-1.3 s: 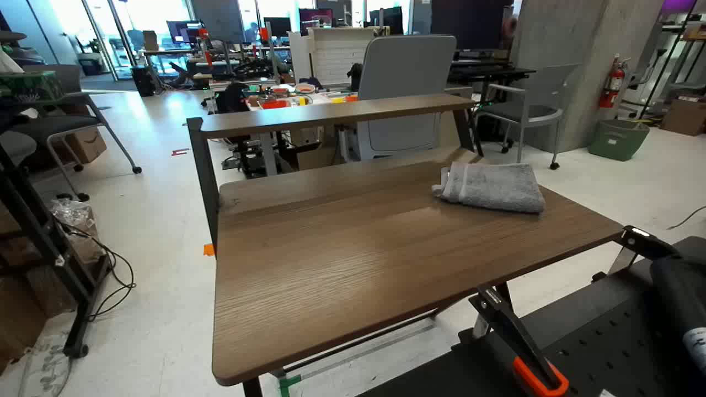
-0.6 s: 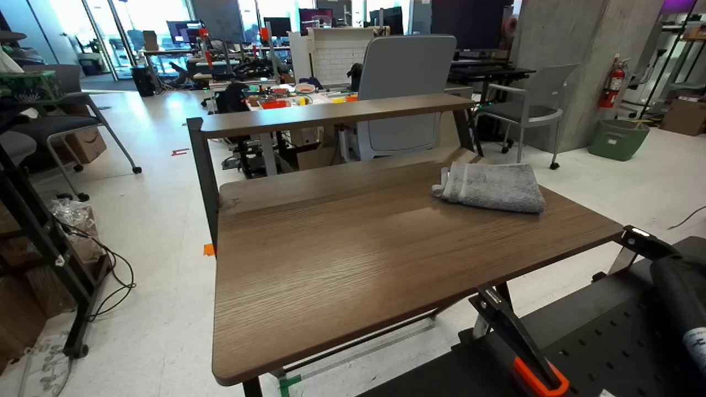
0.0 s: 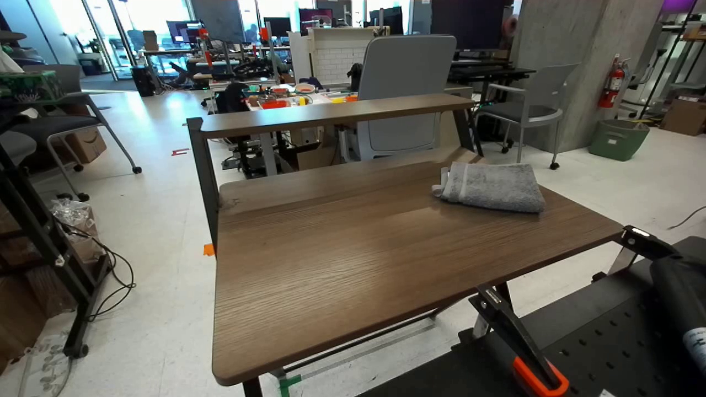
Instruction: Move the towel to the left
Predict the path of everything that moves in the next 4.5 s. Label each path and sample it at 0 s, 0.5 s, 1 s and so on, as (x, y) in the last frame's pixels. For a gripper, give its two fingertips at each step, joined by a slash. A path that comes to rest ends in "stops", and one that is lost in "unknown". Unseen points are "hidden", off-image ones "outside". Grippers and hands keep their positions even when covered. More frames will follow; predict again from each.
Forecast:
folded gray towel: (492, 186) (492, 186) (492, 186) (492, 186) (492, 186) (492, 186) (487, 187) (469, 190) (448, 193) (432, 196)
gripper: outside (668, 65)/(603, 51) (599, 103)/(542, 94) (556, 137)/(505, 130) (535, 165)/(488, 158) (522, 180)/(477, 174) (513, 187)/(469, 181) (497, 188)/(454, 183) (474, 191)/(430, 187) (454, 196)/(411, 193)

